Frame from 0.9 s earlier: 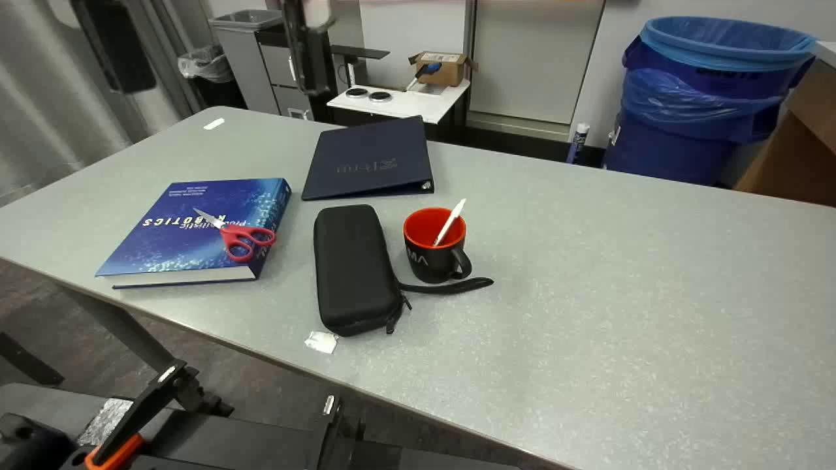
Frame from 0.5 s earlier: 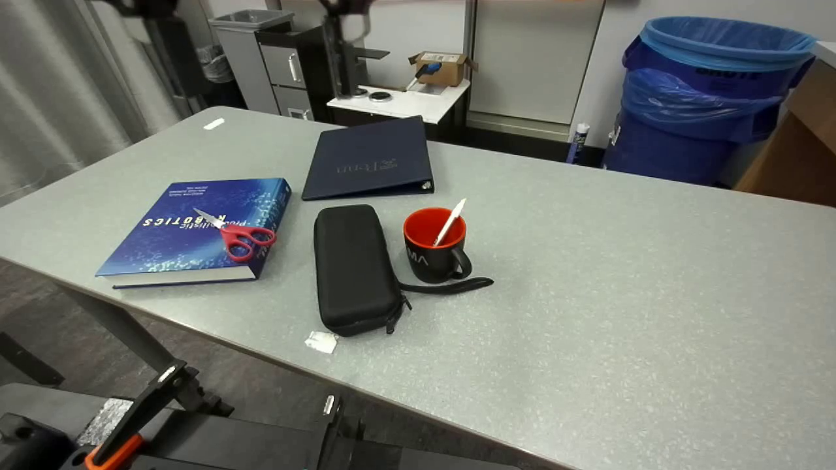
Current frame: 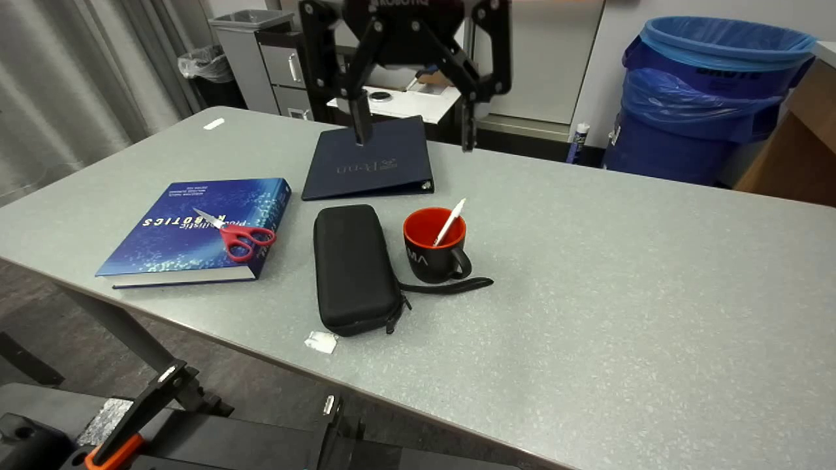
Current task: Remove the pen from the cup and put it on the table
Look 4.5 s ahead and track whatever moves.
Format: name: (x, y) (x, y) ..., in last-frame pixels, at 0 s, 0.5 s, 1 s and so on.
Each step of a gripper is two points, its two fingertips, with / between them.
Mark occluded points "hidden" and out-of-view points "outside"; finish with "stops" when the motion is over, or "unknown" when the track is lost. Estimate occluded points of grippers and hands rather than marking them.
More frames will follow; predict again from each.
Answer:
white pen: (443, 232) (443, 232) (443, 232) (443, 232) (441, 233) (437, 234) (449, 199) (473, 126) (468, 170) (466, 207)
gripper: (468, 144)/(372, 140) (485, 151)/(393, 147) (487, 186)/(419, 174) (479, 204)/(428, 191) (471, 212)/(435, 202) (458, 211)/(449, 208) (471, 173)/(466, 172) (509, 92)/(504, 89) (504, 144)/(500, 141) (490, 189)/(486, 186)

